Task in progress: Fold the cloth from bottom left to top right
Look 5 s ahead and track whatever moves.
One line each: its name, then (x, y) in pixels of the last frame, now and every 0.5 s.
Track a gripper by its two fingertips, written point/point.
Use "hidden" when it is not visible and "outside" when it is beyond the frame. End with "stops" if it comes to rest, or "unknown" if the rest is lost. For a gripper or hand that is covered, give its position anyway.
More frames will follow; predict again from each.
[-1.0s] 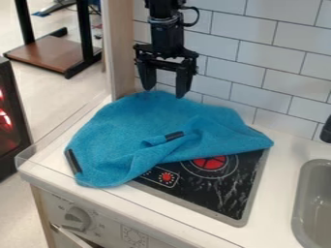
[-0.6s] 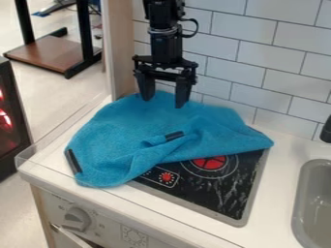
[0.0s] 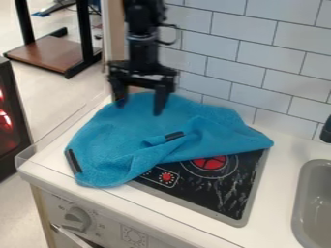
blue cloth: (157, 135) (157, 135) (157, 135) (157, 135) (157, 135) (157, 135) (159, 134) (161, 134) (172, 130) (184, 126) (187, 127)
black robot gripper: (120, 107)/(157, 115) (83, 112)/(121, 117) (69, 126)/(106, 132) (57, 140)/(94, 146) (54, 155)/(90, 162) (61, 154)/(90, 161) (71, 154)/(89, 158) (80, 153)/(88, 155) (109, 129)/(115, 131) (145, 108)/(151, 109) (173, 117)/(179, 118)

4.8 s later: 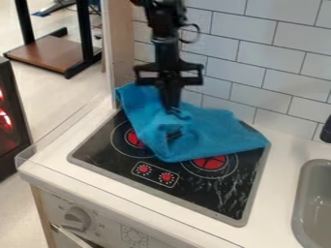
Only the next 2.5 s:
black robot gripper: (169, 112)/(175, 113) (180, 125)/(186, 126) (184, 132)/(198, 133) (180, 121)/(206, 124) (180, 107)/(211, 109) (179, 92)/(217, 94)

